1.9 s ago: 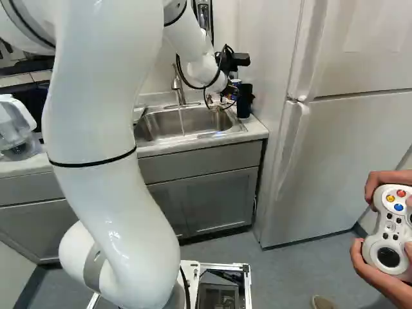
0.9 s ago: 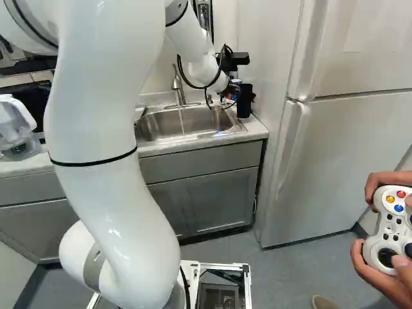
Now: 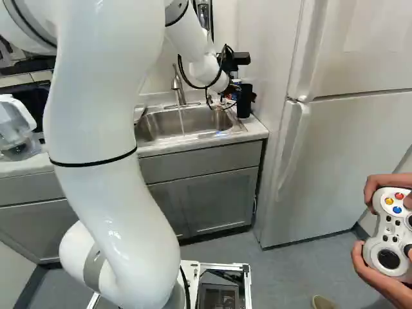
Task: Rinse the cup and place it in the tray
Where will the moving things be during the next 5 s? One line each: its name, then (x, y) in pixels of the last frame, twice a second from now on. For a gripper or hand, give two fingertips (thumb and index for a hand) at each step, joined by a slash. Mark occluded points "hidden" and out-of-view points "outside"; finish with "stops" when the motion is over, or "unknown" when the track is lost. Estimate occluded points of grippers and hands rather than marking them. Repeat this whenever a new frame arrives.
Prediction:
dark cup: (244, 101) (243, 100) (243, 100) (240, 94) (238, 88) (231, 85) (221, 86) (216, 92) (214, 99) (212, 105) (208, 106)
silver game controller: (394, 235) (395, 236) (396, 234) (400, 229) (404, 223) (406, 223) (409, 228) (410, 232) (411, 235) (408, 242) (404, 246)
robot gripper: (236, 91)/(256, 96) (236, 93)/(250, 97) (236, 93)/(250, 97) (234, 87)/(248, 90) (231, 81)/(246, 84) (225, 79)/(239, 82) (214, 80)/(229, 83) (209, 86)/(224, 88) (208, 94)/(222, 96) (206, 99)/(220, 101) (201, 100)/(216, 101)
hand on the left: (409, 250)/(359, 241) (410, 252)/(360, 243) (411, 256)/(362, 240) (411, 252)/(363, 236) (411, 249)/(364, 232) (411, 250)/(366, 233) (411, 255)/(374, 238) (411, 259)/(378, 244) (411, 262)/(380, 247) (411, 269)/(381, 253) (397, 266)/(378, 259)
hand on the right: (405, 203)/(368, 204) (405, 203)/(368, 205) (402, 205)/(370, 201) (406, 195)/(372, 196) (410, 184)/(373, 192) (411, 183)/(376, 192) (411, 187)/(379, 198) (411, 192)/(382, 204) (411, 196)/(382, 208) (411, 207)/(377, 218) (411, 214)/(375, 224)

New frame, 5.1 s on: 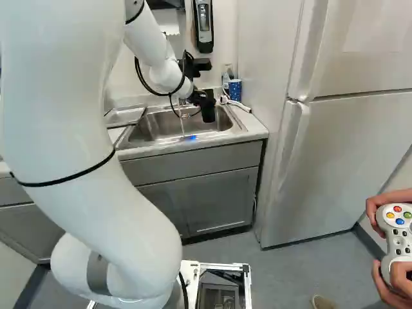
dark cup: (207, 106) (197, 107) (189, 113) (182, 119) (183, 117) (181, 116) stops
silver game controller: (403, 247) (404, 250) (402, 245) (399, 240) (397, 240) (397, 240) (397, 239) (396, 238) (397, 238) (399, 229) (398, 211)
robot gripper: (200, 100)/(215, 101) (190, 102)/(205, 101) (182, 108)/(197, 107) (174, 114)/(189, 113) (175, 111)/(191, 111) (173, 111)/(189, 109) stops
hand on the left: (394, 265)/(377, 260) (393, 266)/(380, 263) (398, 260)/(377, 258) (402, 255)/(374, 253) (400, 256)/(372, 252) (400, 255)/(371, 252) (399, 254)/(370, 251) (405, 250)/(376, 250) (408, 247)/(373, 248) (409, 238)/(369, 240) (407, 214)/(374, 222)
hand on the right: (411, 216)/(375, 225) (411, 218)/(377, 229) (407, 217)/(375, 225) (403, 215)/(373, 221) (402, 218)/(372, 221) (402, 215)/(372, 221) (401, 214)/(372, 220) (400, 211)/(370, 219) (400, 209)/(370, 218) (402, 202)/(374, 212) (397, 189)/(376, 199)

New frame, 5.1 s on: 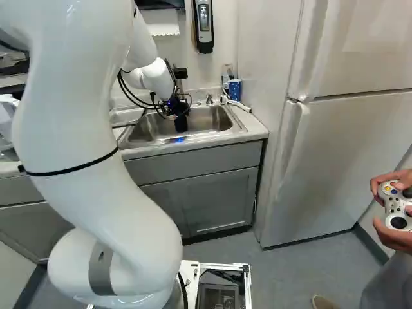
dark cup: (180, 116) (180, 116) (180, 116) (180, 116) (180, 116) (180, 116) (180, 116) (177, 116) (171, 116) (161, 114) (155, 107)
silver game controller: (398, 207) (397, 199) (397, 194) (397, 191) (397, 191) (391, 189) (393, 185) (395, 185) (395, 185) (393, 183) (392, 183)
robot gripper: (172, 110)/(187, 109) (172, 110)/(187, 109) (172, 110)/(187, 109) (172, 110)/(187, 109) (172, 110)/(187, 109) (172, 110)/(187, 109) (172, 110)/(187, 109) (170, 111)/(185, 109) (163, 111)/(179, 109) (153, 109)/(169, 106) (147, 102)/(163, 99)
hand on the left: (406, 209)/(375, 218) (405, 198)/(374, 210) (405, 191)/(374, 205) (405, 187)/(374, 202) (406, 187)/(374, 202) (395, 187)/(367, 201) (399, 178)/(368, 196) (402, 182)/(369, 195) (403, 185)/(369, 196) (402, 183)/(367, 195) (400, 182)/(365, 193)
hand on the right: (396, 186)/(377, 196) (393, 179)/(375, 191) (393, 175)/(376, 188) (392, 173)/(376, 186) (392, 173)/(376, 186) (389, 168)/(369, 182) (388, 168)/(373, 181) (389, 167)/(374, 181) (388, 168)/(372, 179) (387, 167)/(370, 177) (385, 167)/(369, 176)

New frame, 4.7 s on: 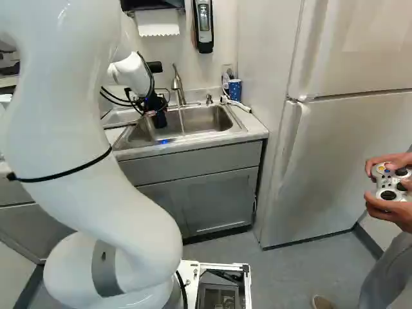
dark cup: (157, 112) (153, 104) (149, 97) (146, 89) (146, 88) (145, 88) stops
robot gripper: (149, 107)/(165, 104) (145, 99)/(162, 96) (141, 91)/(158, 88) (138, 84)/(155, 81) (138, 82)/(155, 80) (138, 82)/(155, 82) (138, 81)/(155, 84) (139, 80)/(154, 87) (140, 78)/(153, 90) (141, 78)/(151, 92) (142, 76)/(147, 93)
hand on the left: (402, 182)/(366, 193) (399, 182)/(364, 193) (397, 182)/(363, 194) (395, 180)/(360, 190) (393, 177)/(381, 183) (392, 177)/(382, 183) (389, 174)/(381, 182) (389, 174)/(381, 183) (390, 176)/(381, 184) stops
hand on the right: (386, 166)/(370, 176) (384, 167)/(369, 176) (382, 168)/(368, 176) (379, 163)/(366, 176) stops

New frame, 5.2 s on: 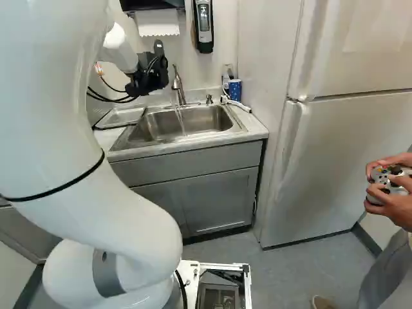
silver game controller: (390, 185) (391, 185) (392, 186) (391, 182) (390, 183) (390, 183) (390, 188) (395, 209) (399, 231) (400, 239) (399, 238)
robot gripper: (143, 76)/(146, 93) (145, 75)/(143, 93) (148, 75)/(140, 92) (149, 76)/(139, 91) (149, 76)/(139, 91) (149, 76)/(140, 91) (146, 75)/(142, 92) (144, 76)/(146, 92) (141, 77)/(149, 92) (140, 78)/(152, 91) (139, 79)/(154, 89)
hand on the left: (389, 176)/(383, 185) (391, 178)/(385, 186) (392, 180)/(381, 188) (388, 183)/(359, 190) (382, 191)/(357, 196) (380, 196)/(360, 195) (381, 200)/(360, 198) (385, 223)/(367, 219) (389, 245)/(374, 240) (389, 253)/(376, 248) (388, 252)/(375, 247)
hand on the right: (379, 162)/(369, 178) (379, 163)/(370, 180) (380, 164)/(371, 181) (379, 160)/(368, 178) (378, 161)/(368, 179) (377, 161)/(368, 180) (375, 165)/(368, 184) (377, 188)/(372, 201) (379, 211)/(377, 218) (381, 221)/(378, 225) (380, 220)/(378, 224)

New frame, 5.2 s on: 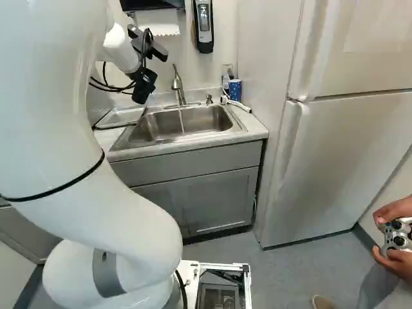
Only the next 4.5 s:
dark cup: (144, 87) (145, 87) (145, 88) (145, 88) (142, 91) (135, 90) (127, 87) (123, 91) (124, 96) (126, 100)
robot gripper: (138, 79)/(154, 88) (138, 80)/(155, 84) (138, 81)/(155, 82) (138, 82)/(155, 81) (134, 85)/(151, 83) (126, 85)/(144, 82) (118, 82)/(136, 80) (114, 86)/(132, 83) (115, 92)/(132, 89) (117, 96)/(134, 93)
hand on the left: (388, 252)/(375, 247) (388, 250)/(374, 247) (389, 245)/(372, 244) (390, 239)/(370, 242) (393, 238)/(370, 239) (393, 239)/(368, 238) (393, 239)/(369, 239) (392, 234)/(368, 242) (390, 233)/(367, 250) (389, 232)/(367, 255)
hand on the right: (379, 220)/(378, 224) (380, 219)/(378, 223) (382, 217)/(378, 222) (385, 217)/(377, 221) (384, 217)/(376, 223) (382, 218)/(376, 225) (379, 215)/(376, 225) (380, 216)/(375, 224) (382, 212)/(376, 224) (384, 210)/(376, 225)

